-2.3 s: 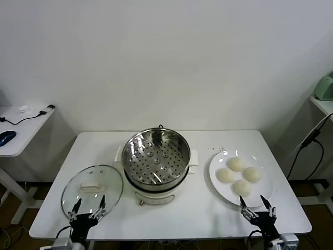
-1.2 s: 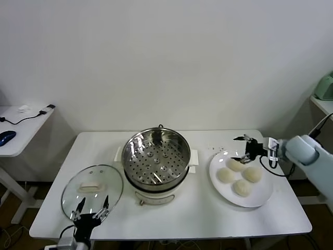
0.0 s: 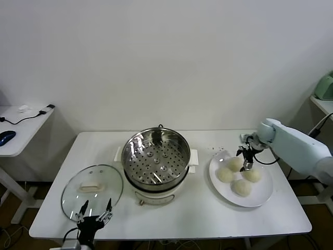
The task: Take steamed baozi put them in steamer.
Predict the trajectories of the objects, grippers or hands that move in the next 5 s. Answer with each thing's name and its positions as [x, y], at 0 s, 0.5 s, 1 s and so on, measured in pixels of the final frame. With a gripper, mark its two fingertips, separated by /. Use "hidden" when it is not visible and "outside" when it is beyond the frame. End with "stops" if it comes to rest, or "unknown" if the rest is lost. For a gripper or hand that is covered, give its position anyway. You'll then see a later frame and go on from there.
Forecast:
white steamed baozi: [236, 164] [235, 163] [228, 143] [196, 137] [165, 145] [159, 147] stops
robot's right gripper: [238, 156]/[241, 172] [237, 158]/[239, 170] [230, 133]/[234, 146] [172, 129]/[184, 139] [158, 141]/[172, 145] [151, 144]/[164, 148] [149, 139]/[167, 144] [195, 119]/[211, 131] [227, 151]/[235, 169] [227, 164]/[232, 181] [226, 167]/[230, 183]

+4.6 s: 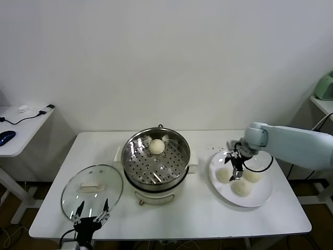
white steamed baozi: [226, 175] [225, 174] [209, 168] [183, 159] [158, 150] [143, 154] [139, 159] stops
robot's left gripper: [84, 201]/[107, 199] [84, 202]/[107, 200] [86, 201]/[109, 199] [88, 197]/[111, 195] [88, 193]/[111, 191] [89, 194]/[112, 192] [89, 194]/[112, 193] [89, 194]/[112, 193] [88, 193]/[111, 192] [88, 195]/[111, 193] [88, 197]/[111, 195]
robot's right gripper: [227, 165]/[231, 182] [226, 168]/[229, 182] [228, 161]/[230, 173] [200, 126]/[202, 139] [154, 136]/[156, 150] [143, 150]/[145, 163] [140, 151]/[141, 169] [163, 132]/[168, 150] [225, 144]/[233, 163] [243, 169]/[250, 188] [243, 178]/[248, 196]

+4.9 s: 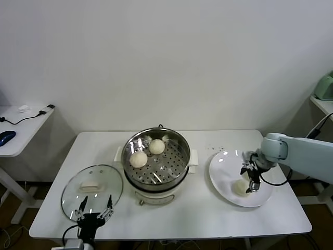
white steamed baozi: [242, 187] [241, 186] [237, 162] [194, 143] [167, 162] [157, 174] [155, 175] [152, 176] stops
robot's right gripper: [243, 176]/[248, 195] [242, 179]/[245, 194] [238, 158]/[242, 170] [186, 131]/[196, 141] [156, 162]/[171, 166] [144, 174]/[160, 175] [147, 161]/[168, 164] [195, 123]/[210, 137] [244, 144]/[252, 161] [253, 160]/[259, 177] [253, 166]/[257, 182]

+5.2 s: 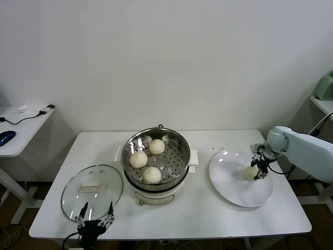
white steamed baozi: [252, 173] [238, 156] [201, 139] [176, 147] [174, 155] [174, 159] stops
robot's left gripper: [88, 202]/[111, 201] [91, 200]/[115, 200] [92, 194]/[116, 194] [92, 194]/[115, 194] [92, 195]/[116, 195] [93, 196]/[116, 195] [93, 194]/[116, 194] [91, 189]/[115, 189] [88, 186]/[112, 188] [72, 183]/[95, 188] [79, 181]/[90, 191]
robot's right gripper: [253, 168]/[256, 180] [246, 152]/[250, 164] [195, 128]/[198, 141] [176, 144]/[180, 157] [176, 152]/[179, 165] [171, 148]/[176, 166] [164, 114]/[162, 133] [195, 90]/[182, 104] [228, 115]/[211, 124] [242, 158]/[224, 163] [247, 180]/[228, 183]

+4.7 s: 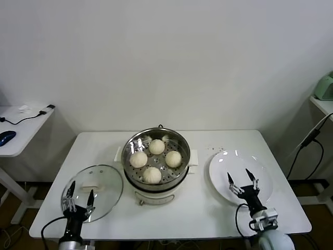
glass lid with cream handle: [92, 193] [92, 193] [92, 193] [92, 193] [91, 192] [88, 181] [85, 160] [119, 153] [145, 154] [156, 155] [156, 157]
robot's left gripper: [74, 181]/[93, 189] [82, 180]/[90, 190] [83, 176]/[89, 187] [82, 175]/[87, 183] [85, 180]/[86, 182] [75, 172]/[76, 172] [70, 145]/[71, 147] [105, 135]/[106, 137] [135, 136]/[136, 137] [147, 136]/[148, 137] [149, 139]/[150, 140]
robot's right gripper: [245, 170]/[227, 174] [248, 183]/[229, 185] [250, 184]/[231, 186] [250, 183]/[230, 186] [247, 182]/[227, 185] [250, 179]/[230, 182] [253, 176]/[233, 179] [248, 180]/[228, 183] [245, 183]/[225, 186] [247, 186]/[227, 189] [247, 188]/[228, 190]

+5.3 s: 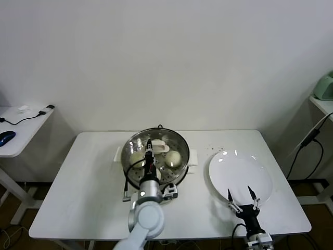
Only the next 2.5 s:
robot's left gripper: [149, 140]/[149, 141] [150, 138]/[153, 146] [141, 131]/[152, 146] [90, 140]/[115, 147] [76, 174]/[99, 174] [72, 184]/[95, 183]

